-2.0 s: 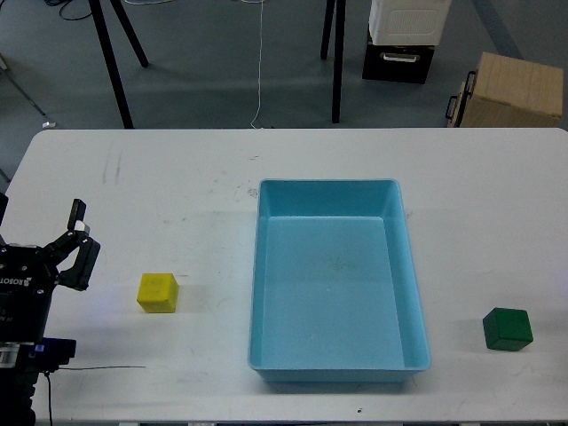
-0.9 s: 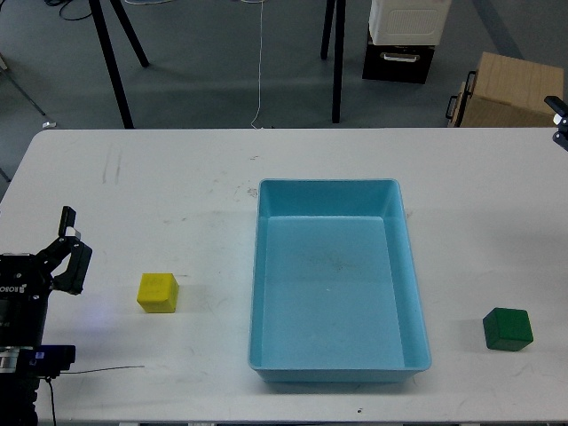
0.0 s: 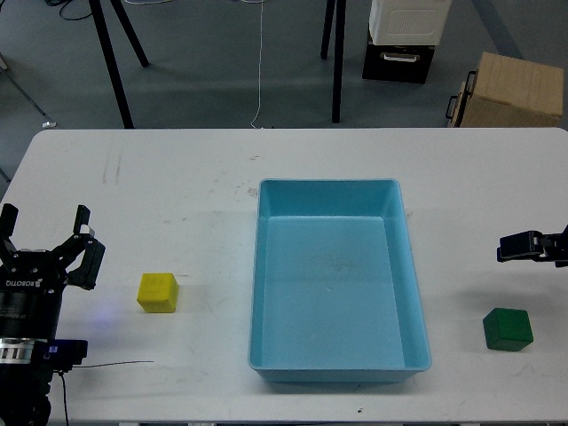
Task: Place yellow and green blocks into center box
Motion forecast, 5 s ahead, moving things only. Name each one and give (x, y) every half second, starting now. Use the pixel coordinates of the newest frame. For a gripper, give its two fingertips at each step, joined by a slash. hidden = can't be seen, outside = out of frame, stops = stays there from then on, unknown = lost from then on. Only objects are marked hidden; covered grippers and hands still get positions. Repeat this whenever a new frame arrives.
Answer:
green block: (508, 329) (508, 329) (508, 329) (503, 331) (415, 222) (342, 255) (319, 279) (311, 288) stops
robot's left gripper: (19, 206)/(87, 209) (23, 207)/(89, 210) (24, 209)/(90, 212) (24, 210)/(90, 213) (24, 209)/(90, 212) (24, 209)/(90, 212) (24, 206)/(90, 209) (23, 192)/(90, 197) outside/(71, 194) outside/(51, 180) outside/(34, 112)
robot's right gripper: (500, 258)/(554, 264) (486, 293)/(538, 298) (473, 315)/(523, 320) (495, 325)/(495, 325) (422, 205)/(422, 205) (309, 254)/(357, 245) (317, 168)/(363, 191) outside/(468, 66) outside/(557, 114) outside/(555, 178) outside/(547, 172)

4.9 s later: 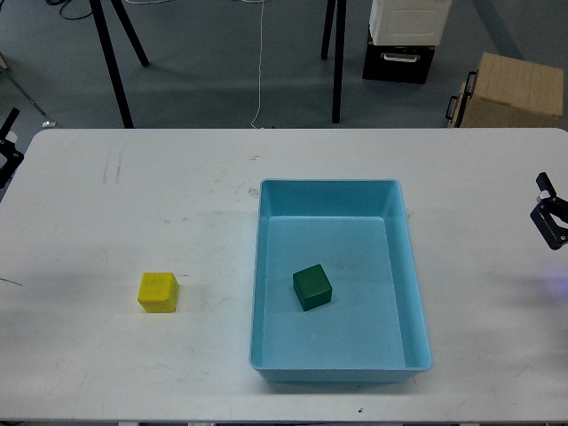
yellow block: (158, 293) (158, 293) (158, 293) (158, 293) (158, 293) (158, 289) (157, 271) (155, 253) (286, 231) (325, 271) (371, 315)
robot's left gripper: outside/(18, 113) (170, 145)/(171, 203) (169, 224)/(121, 239) (141, 273)/(88, 268) (160, 280)/(109, 275) (173, 284)/(125, 280) (166, 292)/(150, 290) (148, 274)/(148, 274) (281, 195)/(273, 192) (347, 281)/(305, 259) (387, 246)/(337, 229)
robot's right gripper: outside/(546, 174) outside/(549, 159) outside/(545, 161) outside/(543, 163) outside/(544, 164) stops

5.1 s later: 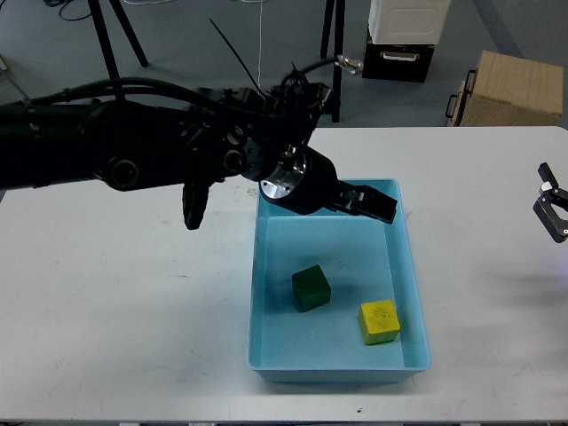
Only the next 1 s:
robot's left gripper: (386, 211)/(335, 201) outside outside/(50, 79)
robot's right gripper: outside/(547, 164) outside/(535, 155) outside/(544, 190)

